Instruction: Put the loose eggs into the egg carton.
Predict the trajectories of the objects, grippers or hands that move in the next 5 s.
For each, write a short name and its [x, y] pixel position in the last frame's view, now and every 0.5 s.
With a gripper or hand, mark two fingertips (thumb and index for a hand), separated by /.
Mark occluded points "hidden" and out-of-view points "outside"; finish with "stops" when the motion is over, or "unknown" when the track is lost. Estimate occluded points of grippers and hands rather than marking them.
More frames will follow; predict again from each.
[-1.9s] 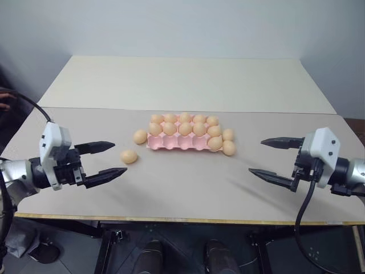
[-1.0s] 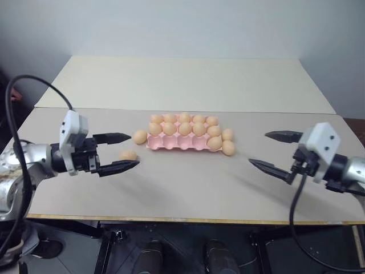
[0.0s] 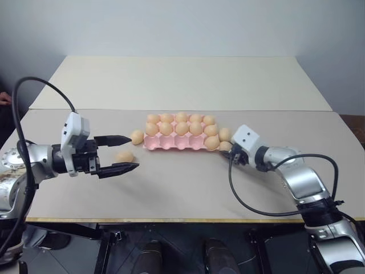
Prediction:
brown egg: [226, 148] [214, 126] [202, 136] [198, 141] [196, 141] [196, 141] [195, 141] [192, 141] [192, 141] hidden [193, 141]
brown egg: [225, 135] [222, 134] [224, 134] [226, 135] [224, 134] [223, 134] [223, 133] [238, 120] [198, 123] [175, 138] [177, 140]
left gripper: [132, 140]/[140, 164] [120, 117]/[131, 140] [119, 124]/[130, 147] [112, 126]/[124, 148] [113, 127]/[125, 150] [115, 127]/[126, 151] [115, 128]/[126, 152] [116, 125]/[127, 149] [118, 125]/[129, 148] [117, 126]/[128, 149] [108, 135]/[120, 156]
right gripper: [230, 140]/[220, 152] [217, 118]/[207, 130] [216, 111]/[201, 129] [232, 109]/[215, 132] [234, 117]/[220, 138] [232, 124]/[221, 143] [225, 125]/[218, 139] [241, 116]/[229, 125] [203, 119]/[190, 129] [193, 116]/[165, 144] [229, 111]/[212, 132]
human hand on the left: [11, 100]/[9, 103] [10, 103]/[6, 106] [12, 101]/[8, 104] [14, 99]/[10, 103] [12, 101]/[8, 104] [11, 102]/[7, 105] [10, 103]/[6, 106] [5, 104]/[2, 108] [6, 104]/[3, 107] [4, 105]/[1, 108] [7, 103]/[3, 107]

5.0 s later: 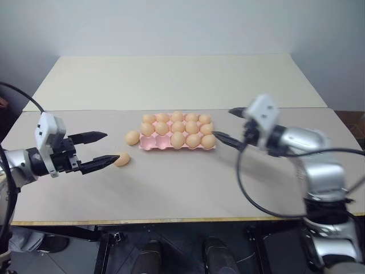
brown egg: [121, 159] [123, 158] [123, 158] [124, 158] [128, 157] [125, 158] [125, 158] [127, 157] [127, 158] [133, 140] [164, 134]
left gripper: [108, 135]/[120, 156] [103, 146]/[119, 164] [115, 148]/[134, 157] [124, 149]/[138, 156] [151, 130]/[163, 138] [146, 118]/[160, 130] [135, 129]/[149, 144] [125, 145]/[137, 162] [126, 150]/[137, 162] [133, 133]/[145, 143] [163, 126]/[175, 136]
right gripper: [229, 111]/[212, 132] [247, 127]/[233, 151] [254, 125]/[238, 149] [257, 122]/[239, 146] [261, 119]/[241, 143] [266, 119]/[244, 143] [263, 120]/[242, 144] [259, 122]/[238, 146] stops
human hand on the left: [7, 103]/[3, 107] [10, 102]/[6, 106] [12, 102]/[8, 105] [13, 102]/[8, 105] [16, 100]/[11, 103] [13, 101]/[9, 105] [14, 101]/[9, 105] [15, 100]/[10, 104] [15, 100]/[10, 104] [17, 100]/[12, 103] [13, 101]/[9, 104]
human hand on the right: outside outside outside outside outside outside outside [315, 231]/[311, 237] [312, 239]/[310, 244] outside outside

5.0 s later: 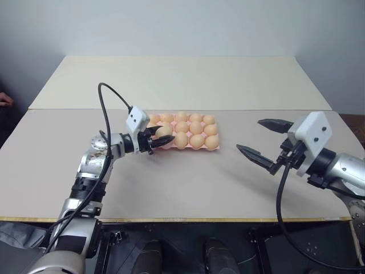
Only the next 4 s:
brown egg: [164, 134] [163, 140] stops
brown egg: hidden [135, 138] [137, 137] [137, 137] [137, 137] [134, 136] [134, 133] [150, 131] [151, 141]
left gripper: [163, 126]/[175, 136] [149, 112]/[163, 129] [107, 138]/[121, 156] [108, 132]/[125, 147] [128, 125]/[144, 135] [130, 130]/[145, 139] [129, 129]/[143, 137] [145, 122]/[158, 133] [141, 119]/[155, 135]

